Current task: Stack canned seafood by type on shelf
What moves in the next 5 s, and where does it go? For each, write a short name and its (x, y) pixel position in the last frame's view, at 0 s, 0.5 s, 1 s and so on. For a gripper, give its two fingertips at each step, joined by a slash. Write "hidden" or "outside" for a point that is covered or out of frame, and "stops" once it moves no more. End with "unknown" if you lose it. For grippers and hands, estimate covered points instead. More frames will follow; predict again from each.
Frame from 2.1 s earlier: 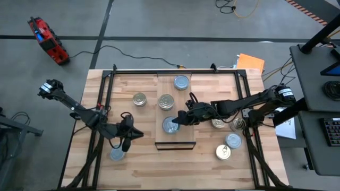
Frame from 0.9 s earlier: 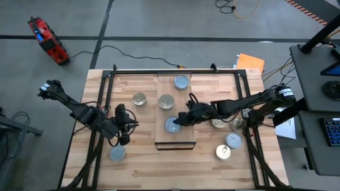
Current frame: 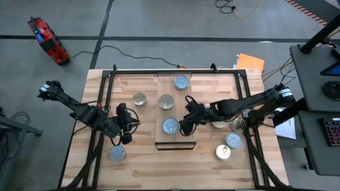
robot's left gripper: (140, 122)/(140, 123) (140, 121)/(141, 122) (140, 121)/(141, 122) (140, 112)/(140, 114) (139, 101)/(139, 103) (143, 103)/(143, 105) (143, 94)/(143, 95) (144, 90)/(145, 91) stops
robot's right gripper: (180, 122)/(183, 118) (178, 124)/(178, 124) (179, 120)/(179, 120) (198, 116)/(198, 116) (217, 126)/(217, 126) (216, 127)/(217, 127) (211, 126)/(211, 126) (216, 123)/(216, 123) (211, 133)/(211, 133) (203, 145)/(203, 145) (206, 151)/(206, 151)

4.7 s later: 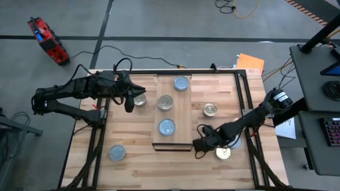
blue-labelled pull-tab can: hidden hidden hidden hidden hidden (206, 147) (206, 147) (206, 147) (203, 149) (198, 160) (196, 164)
robot's left gripper: (145, 89)/(146, 91) (145, 91)/(146, 93) (146, 98)/(146, 100) (146, 99)/(146, 100) (144, 105)/(143, 106) (145, 120)/(145, 120) (148, 147)/(148, 147) (157, 156)/(157, 156) (157, 166)/(157, 166) (163, 173)/(163, 173) (170, 173)/(170, 173)
robot's right gripper: (204, 147)/(204, 147) (206, 156)/(206, 156) (192, 151)/(192, 151) (193, 144)/(193, 144) (195, 150)/(195, 150) (209, 148)/(209, 148) (209, 152)/(209, 152) (203, 154)/(204, 154) (203, 151)/(203, 151) (197, 162)/(197, 162) (209, 163)/(210, 163)

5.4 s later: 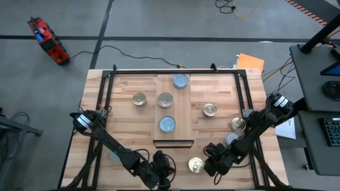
blue-labelled pull-tab can: (196, 164) (191, 166) (190, 166) stops
robot's left gripper: (176, 172)/(176, 172) (178, 172)/(178, 172) (178, 171)/(179, 172) (178, 170)/(179, 172) (178, 170)/(179, 172) (180, 169)/(180, 169) (185, 174)/(185, 174) (186, 172)/(186, 172) (185, 172)/(185, 172) stops
robot's right gripper: (205, 163)/(205, 163) (201, 164)/(201, 164) (199, 164)/(199, 163) (196, 164)/(196, 163) (197, 162)/(197, 162) (199, 162)/(199, 162) (197, 162)/(197, 162) (197, 163)/(198, 162) (195, 163)/(198, 158) (193, 166)/(197, 160) (192, 167)/(196, 160)

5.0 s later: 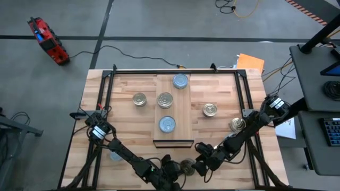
robot's left gripper: (183, 173)/(183, 173) (184, 173)/(184, 173) (183, 174)/(183, 174) (183, 175)/(183, 175) (182, 175)/(182, 176) (178, 165)/(182, 174) (179, 157)/(184, 167) (181, 159)/(186, 168) (183, 159)/(187, 169) (184, 158)/(189, 168) (186, 158)/(190, 167)

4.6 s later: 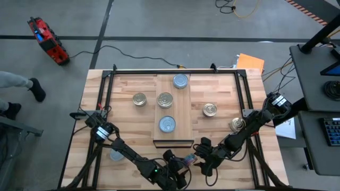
blue-labelled pull-tab can: (190, 160) (190, 160) (188, 162) (182, 168) (176, 170) (168, 142) (162, 99) (167, 86) (164, 89) (162, 93) (162, 95)
robot's left gripper: (185, 159)/(190, 168) (186, 158)/(190, 167) (187, 160)/(190, 167) (180, 167)/(182, 175) (172, 171)/(174, 181) (163, 139)/(166, 147) (156, 94)/(160, 100) (166, 82)/(167, 88) (156, 89)/(157, 89) (156, 94)/(157, 93) (157, 95)/(158, 94)
robot's right gripper: (194, 165)/(194, 155) (194, 164)/(194, 155) (194, 164)/(194, 156) (194, 165)/(194, 156) (195, 164)/(195, 155) (198, 161)/(197, 153) (193, 134)/(193, 130) (188, 112)/(188, 111) (188, 104)/(188, 103) stops

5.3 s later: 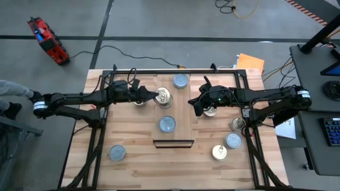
robot's left gripper: (157, 95)/(158, 94) (157, 96)/(159, 94) (157, 96)/(159, 94) (157, 95)/(159, 93) (156, 96)/(159, 94) (156, 96)/(159, 94) (156, 95)/(160, 93) (159, 96)/(164, 94) (158, 96)/(164, 95) (158, 97)/(165, 97) (155, 94)/(162, 95)

